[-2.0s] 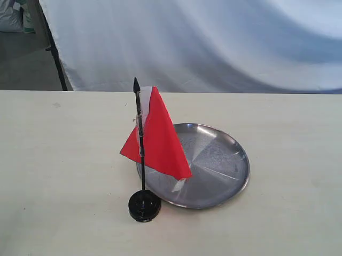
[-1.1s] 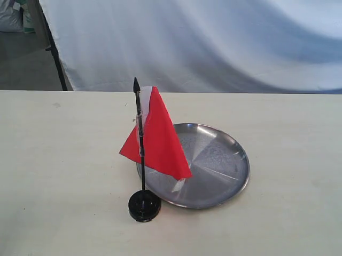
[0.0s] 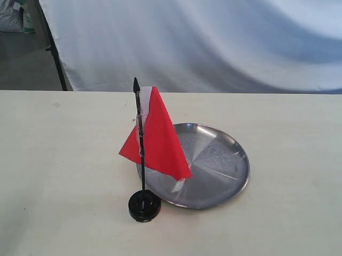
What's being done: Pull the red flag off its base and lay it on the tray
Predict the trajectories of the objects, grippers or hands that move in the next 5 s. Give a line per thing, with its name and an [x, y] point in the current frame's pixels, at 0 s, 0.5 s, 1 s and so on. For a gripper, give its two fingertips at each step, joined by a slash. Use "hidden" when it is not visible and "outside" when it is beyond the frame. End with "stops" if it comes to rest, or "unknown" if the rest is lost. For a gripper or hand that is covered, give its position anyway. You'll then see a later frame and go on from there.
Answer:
red flag on a black pole: [154, 140] [154, 140] [154, 140] [154, 140] [154, 140] [154, 140] [154, 140] [154, 140] [152, 138] [141, 127] [125, 106]
robot's left gripper: outside outside [57, 102]/[57, 102] [98, 160]/[98, 160] [103, 188]/[103, 188] [121, 208]/[128, 221] [127, 177]/[137, 202] [126, 164]/[137, 184] [140, 169]/[151, 183] [150, 177]/[151, 179] [157, 157]/[158, 157]

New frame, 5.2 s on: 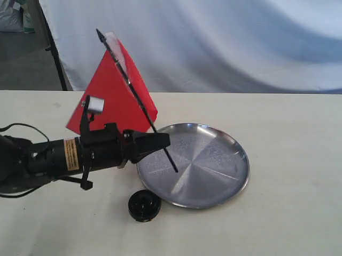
red flag on a black pole: [118, 98] [157, 110] [196, 122] [201, 133] [204, 138] stops
robot's left gripper: [167, 141]/[168, 141] [200, 146]/[201, 147] [201, 165]/[202, 166] [183, 167]/[195, 169] [181, 167]/[197, 169] [188, 137]/[202, 140] [210, 123]/[210, 124] [175, 94]/[175, 94] [46, 201]/[46, 201] [37, 235]/[37, 235] [42, 251]/[42, 251]

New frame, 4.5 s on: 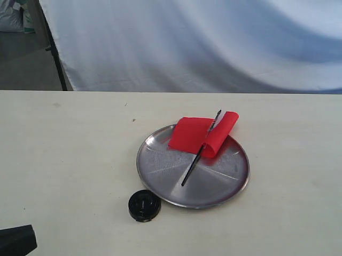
robot's left gripper: [37, 235]/[37, 235] [42, 252]/[42, 252] [18, 193]/[18, 193] [15, 199]/[15, 199] outside outside outside outside outside stops

